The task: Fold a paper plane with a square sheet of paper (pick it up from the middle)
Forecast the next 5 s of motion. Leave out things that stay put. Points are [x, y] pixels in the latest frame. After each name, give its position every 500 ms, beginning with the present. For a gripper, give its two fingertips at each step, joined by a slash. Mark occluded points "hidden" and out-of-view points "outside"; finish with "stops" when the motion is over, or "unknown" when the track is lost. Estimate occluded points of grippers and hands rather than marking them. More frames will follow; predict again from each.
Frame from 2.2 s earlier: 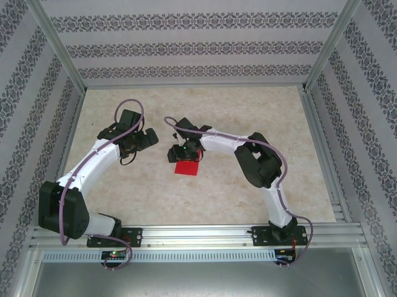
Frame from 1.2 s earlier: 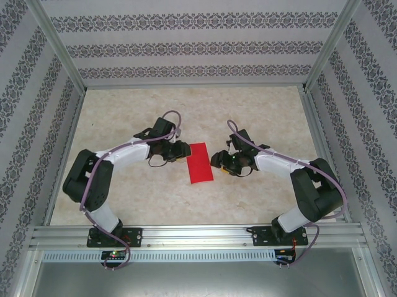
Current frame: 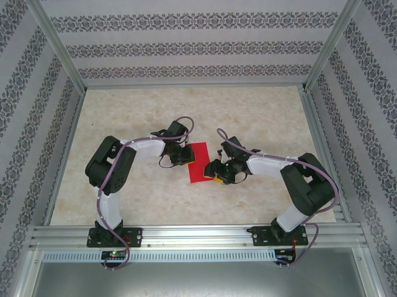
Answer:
robot's right gripper: [205, 176]/[213, 180] [203, 173]/[210, 177] [206, 170]/[207, 171] [200, 165]/[200, 165] [196, 163]/[197, 163] [195, 164]/[196, 164] stops

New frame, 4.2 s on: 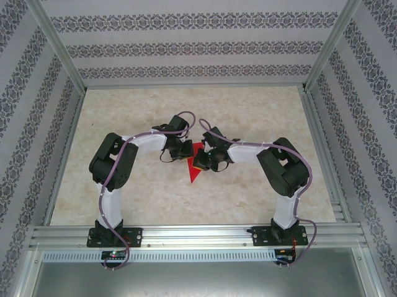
robot's left gripper: [190, 157]/[192, 156] [190, 157]/[192, 156] [190, 157]/[192, 156] [190, 157]/[191, 156] [190, 157]/[191, 156] [190, 157]/[191, 156] [190, 157]/[191, 156] [179, 151]/[181, 150] [179, 159]/[181, 157] [183, 162]/[185, 160] [184, 162]/[186, 161]

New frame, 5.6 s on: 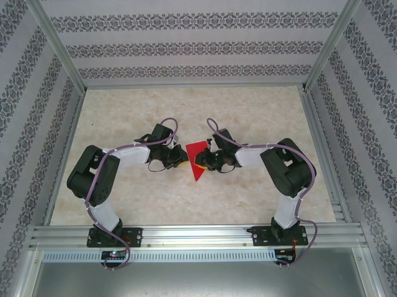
robot's left gripper: [187, 162]/[188, 161] [191, 165]/[192, 165] stops
robot's right gripper: [195, 164]/[198, 166] [198, 166]/[198, 166] [198, 166]/[198, 166] [198, 166]/[198, 166] [198, 166]/[198, 166] [197, 168]/[197, 168] [194, 177]/[194, 177] [195, 180]/[195, 180] [197, 176]/[197, 176] [200, 167]/[200, 167] [201, 168]/[201, 168]

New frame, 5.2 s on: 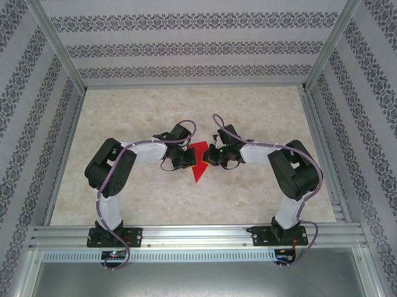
robot's left gripper: [193, 166]/[194, 166] [193, 166]/[194, 166] [195, 163]/[195, 163] [195, 161]/[195, 161] [196, 172]/[196, 172] stops
robot's right gripper: [203, 161]/[203, 161] [207, 160]/[207, 160] [206, 156]/[206, 156] [206, 160]/[206, 160] [208, 161]/[208, 161] [208, 161]/[208, 161] [198, 164]/[198, 164] [199, 168]/[199, 168] [220, 157]/[221, 157] [201, 168]/[201, 168] [216, 160]/[216, 160]

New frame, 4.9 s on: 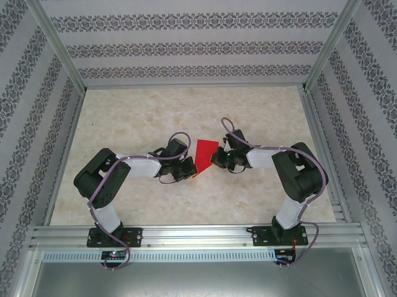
robot's left gripper: [195, 174]/[195, 174] [195, 174]/[195, 174] [194, 175]/[195, 175] [192, 179]/[192, 178] [193, 170]/[194, 170] [196, 162]/[196, 162] [194, 161]/[194, 161] [194, 161]/[194, 161] [186, 157]/[191, 156] [182, 150]/[200, 150] [181, 150]/[196, 155]
robot's right gripper: [212, 162]/[212, 162] [208, 159]/[208, 159] [202, 164]/[202, 164] [201, 164]/[201, 164] [201, 156]/[204, 158] [213, 156]/[219, 160] [207, 158]/[213, 162] [201, 155]/[205, 158] [207, 158]/[207, 158] [211, 148]/[211, 148] [209, 152]/[209, 152]

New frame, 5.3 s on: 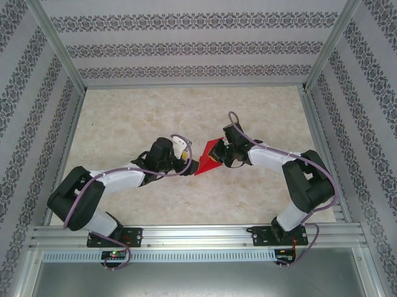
robot's left gripper: [187, 156]/[198, 163] [200, 166]/[205, 172] [203, 163]/[206, 168] [201, 161]/[206, 168] [202, 160]/[204, 163] [203, 162]/[204, 163] [203, 163]/[204, 163] [199, 161]/[200, 161] [197, 162]/[198, 161] [194, 161]/[198, 161] [198, 154]/[201, 153]
robot's right gripper: [209, 156]/[209, 156] [211, 155]/[211, 155] [209, 157]/[209, 157] [208, 155]/[208, 155] [208, 155]/[209, 157] [211, 148]/[216, 155] [215, 152]/[220, 156] [206, 154]/[211, 157] stops

